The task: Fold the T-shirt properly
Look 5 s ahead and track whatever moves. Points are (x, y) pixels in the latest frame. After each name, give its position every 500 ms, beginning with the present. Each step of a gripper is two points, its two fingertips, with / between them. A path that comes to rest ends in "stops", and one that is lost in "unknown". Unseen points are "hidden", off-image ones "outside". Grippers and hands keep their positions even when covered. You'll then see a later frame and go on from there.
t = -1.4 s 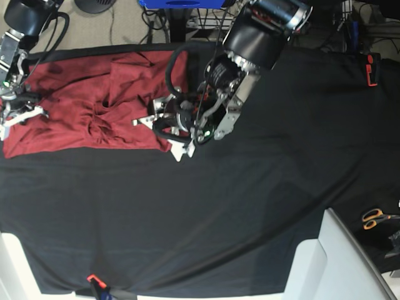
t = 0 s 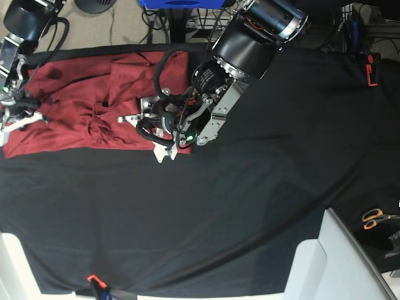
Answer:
robot's left gripper: (142, 111)/(142, 111) (143, 122)/(142, 122) (130, 139)/(130, 139) (132, 161)/(131, 161) (142, 187)/(142, 187) (278, 131)/(278, 131) (288, 116)/(288, 116) (288, 110)/(288, 110) (288, 108)/(288, 108) (289, 108)/(289, 108) (291, 108)/(291, 108)
robot's right gripper: (22, 132)/(22, 132) (22, 132)/(21, 132) (22, 132)/(21, 132) (29, 133)/(29, 133) (79, 151)/(79, 151) (141, 132)/(140, 132) (151, 124)/(150, 124) (122, 137)/(121, 137) (89, 143)/(88, 143) (109, 107)/(89, 112) (120, 97)/(100, 103)

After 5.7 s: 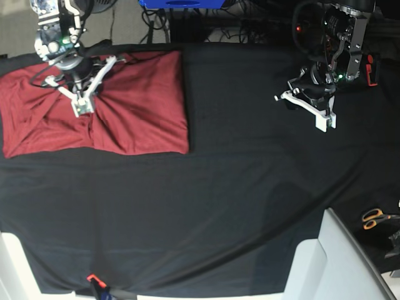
robot's right gripper: (98, 97)/(97, 97) (96, 94)/(95, 94) (103, 108)/(88, 109) (97, 160)/(82, 160) (97, 154)/(83, 154) (91, 153)/(91, 153) (94, 152)/(87, 151) (95, 149)/(94, 149) (97, 134)/(97, 134) (73, 172)/(71, 172) (15, 145)/(0, 132)

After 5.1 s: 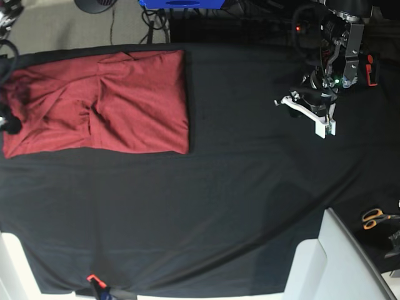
red T-shirt: (97, 104) (97, 104) (97, 104) (97, 104) (98, 104) (99, 104) (101, 103) (106, 103) (115, 102) (128, 102) (140, 102)
robot's left gripper: (295, 113)/(295, 113) (296, 110)/(295, 110) (290, 109)/(290, 109) (290, 109)/(290, 109) (290, 109)/(289, 109) (290, 109)/(289, 109) (290, 109)/(289, 109) (290, 110)/(289, 110) (289, 110)/(289, 110) (289, 110)/(289, 110) (293, 103)/(293, 103)
robot's right gripper: (15, 136)/(3, 121) outside (6, 122)/outside (20, 113)/(5, 103) (31, 109)/(12, 103) (43, 114)/(22, 109) (50, 112)/(34, 108) (52, 110)/(41, 108) (67, 105)/(65, 105) (98, 126)/(95, 127) (132, 118)/(130, 119)

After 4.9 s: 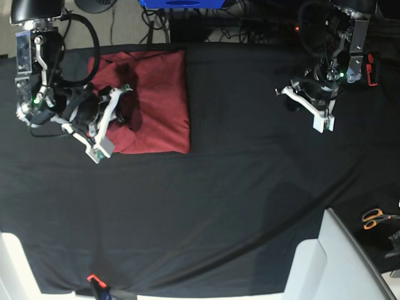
robot's left gripper: (292, 107)/(292, 107) (296, 96)/(296, 96) stops
robot's right gripper: (129, 120)/(126, 121) (144, 114)/(142, 115) (158, 113)/(145, 117) (182, 96)/(167, 105) (187, 106)/(171, 119) (125, 113)/(124, 113) (141, 101)/(140, 101) (175, 66)/(175, 67) (129, 106)/(129, 106) (139, 97)/(138, 97) (180, 81)/(179, 81)

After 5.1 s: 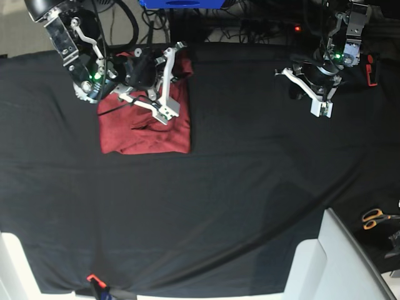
robot's left gripper: (295, 97)/(294, 97) (295, 98)/(294, 98) (309, 92)/(309, 92) (321, 91)/(320, 91) (319, 91)/(319, 91) (319, 91)/(319, 91) (314, 91)/(314, 91) (303, 94)/(303, 94) (305, 93)/(305, 93) (305, 94)/(305, 94) (305, 86)/(305, 86)
robot's right gripper: (182, 78)/(181, 79) (189, 83)/(188, 84) (129, 123)/(129, 123) (125, 127)/(125, 127) (155, 139)/(155, 139) (198, 139)/(198, 139) (141, 117)/(141, 117) (131, 91)/(130, 91) (104, 166)/(82, 172) (110, 160)/(88, 163) (112, 154)/(90, 156)

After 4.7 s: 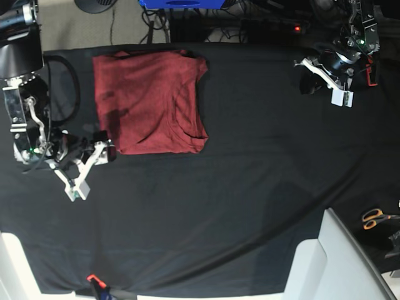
robot's left gripper: (305, 94)/(305, 94) (305, 87)/(305, 87) (305, 87)/(305, 87) (305, 90)/(305, 90) (305, 89)/(305, 89) (305, 95)/(305, 95) (306, 94)/(306, 94) (304, 93)/(304, 93) (304, 93)/(304, 93) (304, 93)/(304, 93) (252, 115)/(252, 115)
robot's right gripper: (113, 161)/(91, 164) (107, 158)/(94, 159) (96, 157)/(96, 157) (98, 158)/(94, 158) (120, 109)/(113, 110) (113, 81)/(113, 81) (104, 76)/(104, 76) (106, 84)/(105, 84) (115, 66)/(114, 66) (125, 69)/(124, 69) (124, 68)/(123, 68)

